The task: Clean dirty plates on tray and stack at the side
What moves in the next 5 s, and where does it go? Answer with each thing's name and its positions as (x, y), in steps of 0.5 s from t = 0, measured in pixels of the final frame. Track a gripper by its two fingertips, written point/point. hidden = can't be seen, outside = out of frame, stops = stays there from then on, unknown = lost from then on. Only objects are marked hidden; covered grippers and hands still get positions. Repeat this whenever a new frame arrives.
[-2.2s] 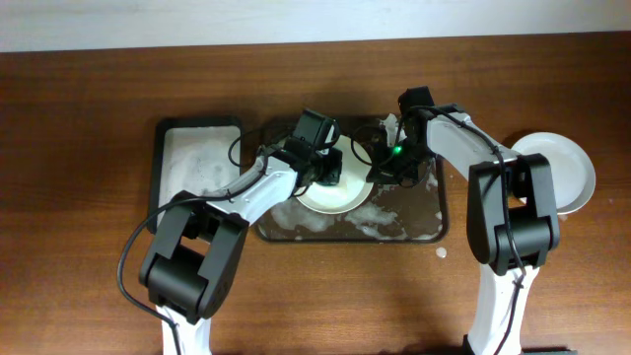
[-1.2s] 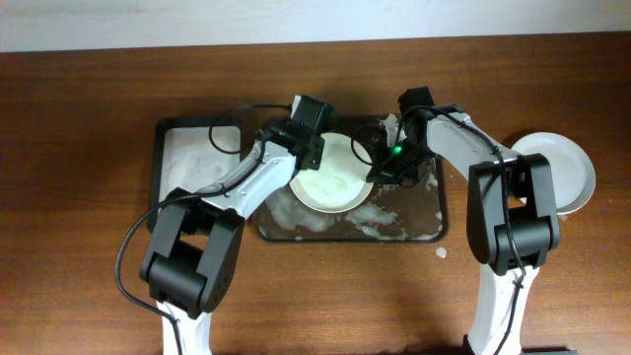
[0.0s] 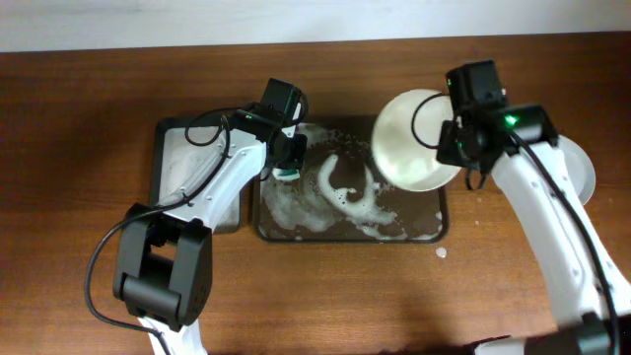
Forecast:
cream white plate: (417, 140) (419, 145) (421, 149) (436, 143) (439, 136) (425, 135) (429, 138) (432, 142) (476, 138) (561, 148) (565, 167)
robot's right gripper: (468, 148)/(469, 148) (453, 151)/(453, 151) (453, 160)/(453, 160) (463, 152)/(463, 152) (461, 137)/(462, 137) (447, 138)/(447, 138) (446, 138)/(446, 138) (469, 162)/(469, 162) (512, 154)/(512, 154) (619, 192)/(620, 192) (594, 206)/(594, 206)

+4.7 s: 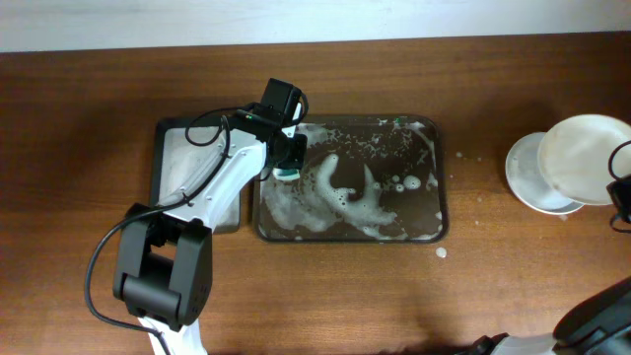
cream white plate: (589, 160) (549, 172) stops
green and yellow sponge: (287, 170) (287, 170) (246, 160) (208, 167) (216, 154) (226, 142) stops
robot's left gripper: (289, 156)/(289, 156) (289, 155)/(289, 155) (254, 131)/(254, 131) (199, 157)/(199, 157) (177, 164)/(224, 156) (147, 137)/(203, 125) (121, 135)/(183, 122) (129, 134)/(189, 121) stops
robot's right gripper: (622, 197)/(622, 197) (580, 195)/(587, 207) (552, 139)/(567, 152) (442, 130)/(472, 136) (435, 134)/(482, 141) (444, 126)/(493, 132) (479, 119)/(536, 125) (513, 153)/(585, 159) (520, 202)/(594, 208) (516, 181)/(588, 185) (461, 203)/(516, 198)

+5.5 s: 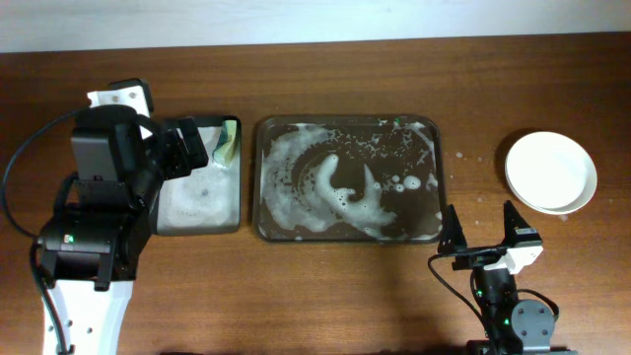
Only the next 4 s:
robot's left gripper: (129, 134)/(189, 121) (129, 134)/(189, 121) (129, 134)/(189, 121) (117, 150)/(177, 135) (130, 209)/(187, 202) (139, 221)/(195, 217) (149, 219)/(204, 218) (156, 225)/(209, 225) (156, 225)/(209, 225)
robot's right gripper: (452, 206)/(504, 202) (446, 214)/(495, 212) stops

